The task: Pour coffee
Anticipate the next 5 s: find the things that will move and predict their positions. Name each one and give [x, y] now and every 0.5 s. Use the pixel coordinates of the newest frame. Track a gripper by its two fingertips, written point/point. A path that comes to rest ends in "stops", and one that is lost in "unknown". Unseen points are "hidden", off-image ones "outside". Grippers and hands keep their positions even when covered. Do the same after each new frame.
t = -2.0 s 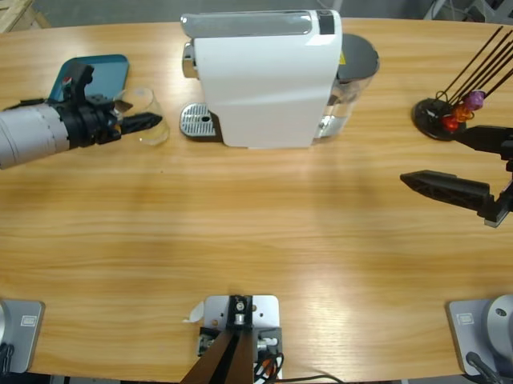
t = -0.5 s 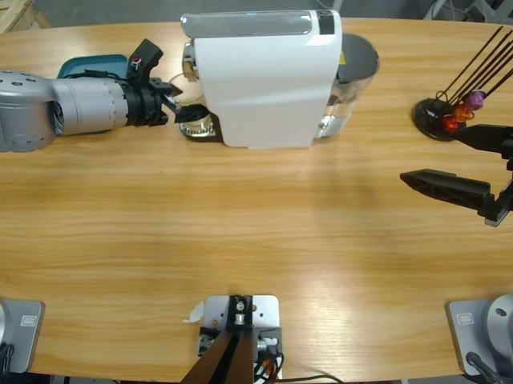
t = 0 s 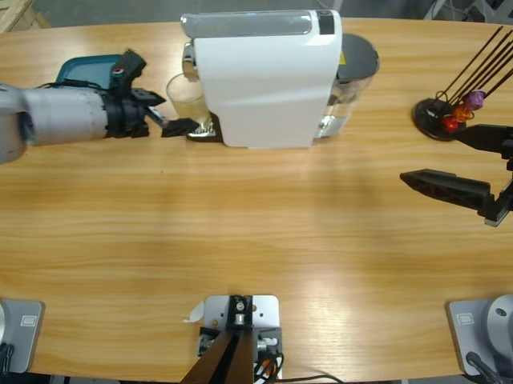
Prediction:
left gripper: [167, 100]/[200, 125] [82, 116]/[118, 148] [22, 144]/[58, 176] [51, 146]/[86, 170] [38, 121]/[72, 152] stops
right gripper: [449, 134]/[400, 175] [457, 110]/[408, 151] [491, 8]/[445, 47] outside outside outside outside [326, 5]/[323, 10] [329, 8]/[325, 13] [325, 8]/[322, 13] outside

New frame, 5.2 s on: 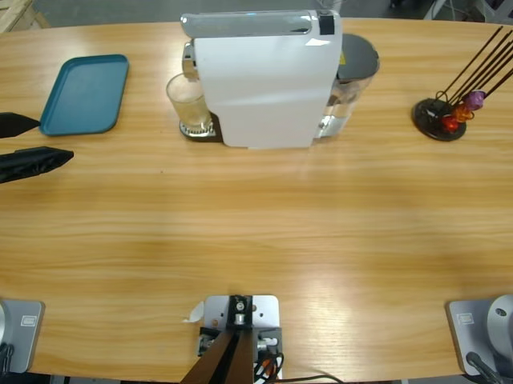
left gripper: [41, 123]/[75, 154] [41, 122]/[76, 155] [41, 122]/[76, 155] [42, 123]/[77, 156] [43, 124]/[78, 157] [43, 124]/[78, 158] [43, 124]/[78, 158] [43, 124]/[78, 158] [44, 124]/[79, 158] [49, 125]/[85, 159] [54, 126]/[91, 160]
right gripper: outside [453, 22]/[402, 69] [425, 2]/[394, 11] outside outside outside [331, 1]/[328, 5] [325, 8]/[322, 12] [330, 19]/[324, 27] [361, 70]/[344, 95] [392, 121]/[363, 163]

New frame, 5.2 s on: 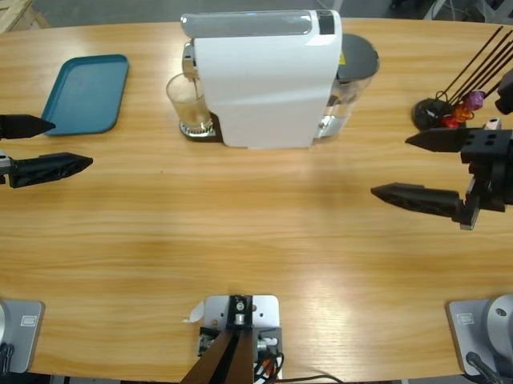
left gripper: [56, 126]/[94, 160] [60, 128]/[97, 162] [61, 127]/[98, 161] [60, 126]/[97, 161] [62, 129]/[99, 163] [62, 127]/[98, 161] [58, 122]/[95, 156] [46, 112]/[86, 147] [43, 110]/[84, 144] stops
right gripper: [405, 142]/[370, 190] [399, 141]/[365, 190] [398, 142]/[364, 190] [394, 144]/[361, 192] stops

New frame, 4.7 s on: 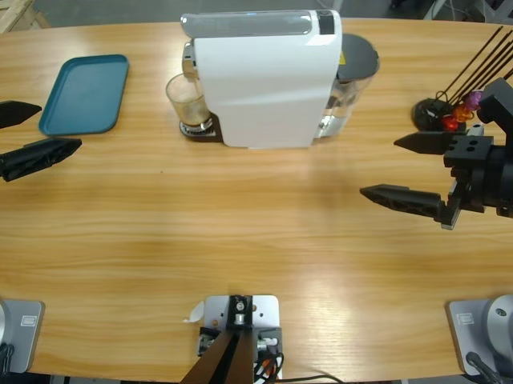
left gripper: [42, 108]/[83, 142] [43, 108]/[83, 142] [43, 108]/[83, 142] [44, 108]/[84, 142] [45, 109]/[85, 142] [46, 109]/[87, 142] [50, 110]/[90, 143] [50, 110]/[90, 143] [85, 94]/[124, 128] [138, 95]/[171, 127] [164, 92]/[196, 121]
right gripper: [393, 143]/[359, 190] [393, 143]/[359, 190] [393, 142]/[359, 190] [393, 142]/[359, 190] [393, 142]/[359, 190] [393, 142]/[359, 190] [393, 142]/[359, 190] [393, 142]/[359, 190] [399, 132]/[363, 178] [404, 128]/[365, 174] [405, 131]/[366, 176]

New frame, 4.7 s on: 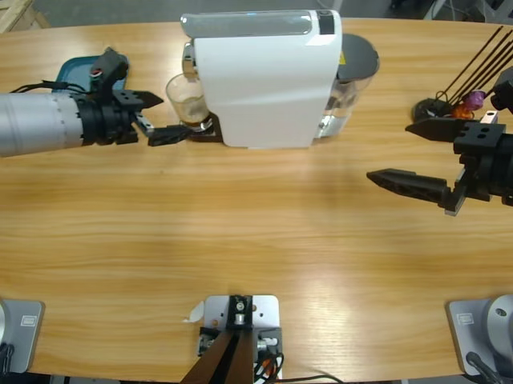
clear glass cup: [191, 104] [191, 104] [191, 104] [191, 104] [167, 100] [138, 94] [101, 86] [64, 80] [70, 88] [73, 87] [74, 86]
left gripper: [164, 101]/[194, 130] [163, 86]/[197, 115] [178, 90]/[209, 119] [182, 91]/[212, 119] [159, 88]/[190, 113] [129, 85]/[162, 104] [92, 79]/[127, 92] [53, 74]/[87, 80] [56, 80]/[87, 84] [55, 81]/[87, 83] [47, 107]/[80, 134]

